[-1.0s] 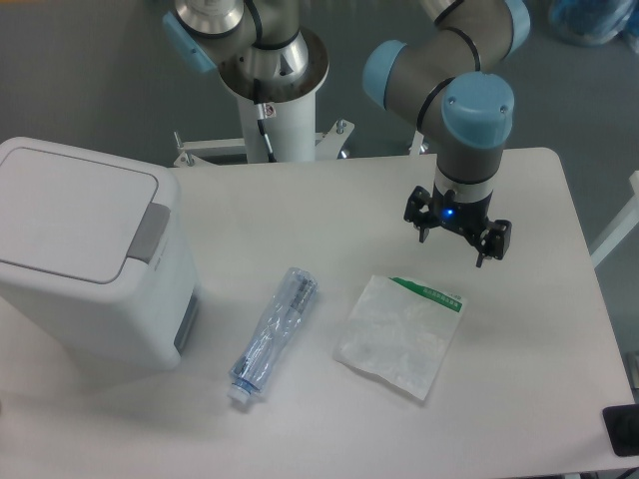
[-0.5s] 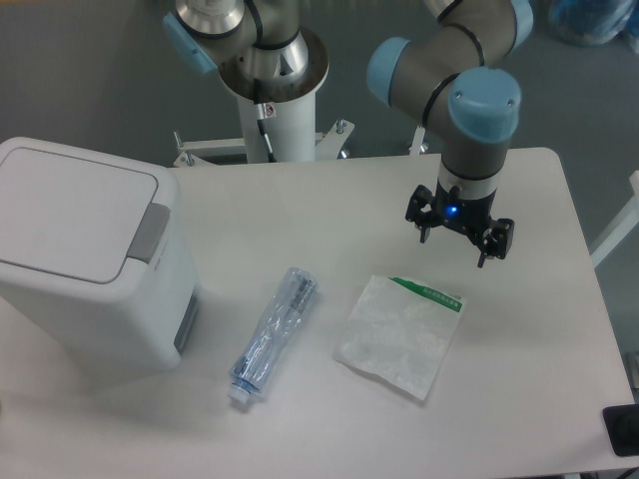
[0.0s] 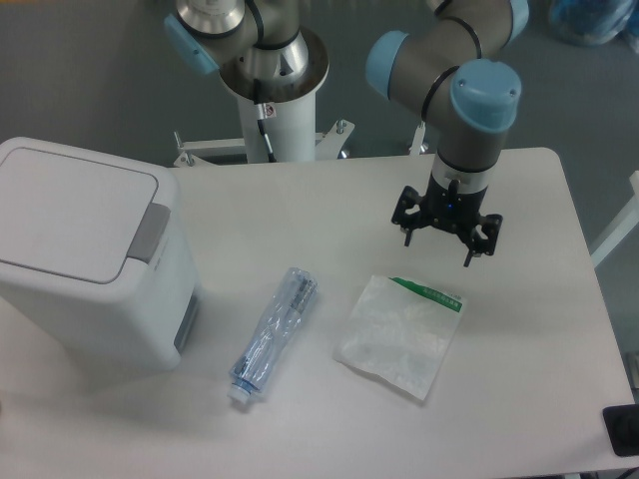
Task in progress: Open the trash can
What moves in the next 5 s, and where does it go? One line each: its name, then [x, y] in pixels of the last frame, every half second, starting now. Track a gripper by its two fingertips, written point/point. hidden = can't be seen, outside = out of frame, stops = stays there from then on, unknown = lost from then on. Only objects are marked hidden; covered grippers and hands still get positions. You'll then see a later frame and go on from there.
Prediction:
white trash can lid: [70, 214] [70, 214] [70, 214] [70, 214] [70, 214] [70, 214] [70, 213] [69, 212] [56, 199] [10, 162] [9, 170]
gripper: [466, 259]/[412, 240] [427, 279]/[369, 261] [335, 294]/[270, 270] [283, 292]/[216, 268] [263, 290]/[195, 265] [231, 258]/[162, 230] [229, 256]/[162, 229] [224, 263]/[157, 238] [226, 266]/[159, 241] [226, 266]/[159, 241] [288, 268]/[218, 246]

